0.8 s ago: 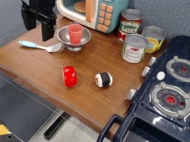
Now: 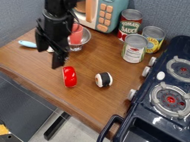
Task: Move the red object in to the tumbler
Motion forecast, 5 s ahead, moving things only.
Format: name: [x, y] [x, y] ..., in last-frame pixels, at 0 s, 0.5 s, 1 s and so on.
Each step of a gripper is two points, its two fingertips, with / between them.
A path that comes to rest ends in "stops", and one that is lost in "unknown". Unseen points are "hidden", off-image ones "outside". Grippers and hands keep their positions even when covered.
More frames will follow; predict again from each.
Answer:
red and white toy sushi: [69, 77] [69, 77] [69, 77] [69, 77] [67, 77] [65, 75] [59, 51] [64, 28] [66, 26] [65, 28] [65, 29]
black robot gripper: [42, 51]/[56, 68] [47, 57]/[65, 69] [52, 63]/[74, 71] [56, 69]/[80, 73] [57, 72]/[77, 75] [57, 74]/[73, 76] [51, 48]/[66, 53] [58, 24]/[71, 30] [60, 23]/[72, 27] [59, 25]/[71, 29] [59, 26]/[71, 29]

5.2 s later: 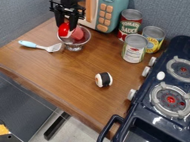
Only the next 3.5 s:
red and white toy sushi: [66, 30] [72, 35] [72, 36] [73, 37] [75, 37] stops
black robot gripper: [60, 27]/[72, 30] [60, 29]/[77, 32] [60, 32]/[78, 36] [61, 31]/[79, 34] [62, 31]/[80, 31] [60, 24]/[78, 26] [49, 17]/[68, 25] [50, 29]/[68, 40]

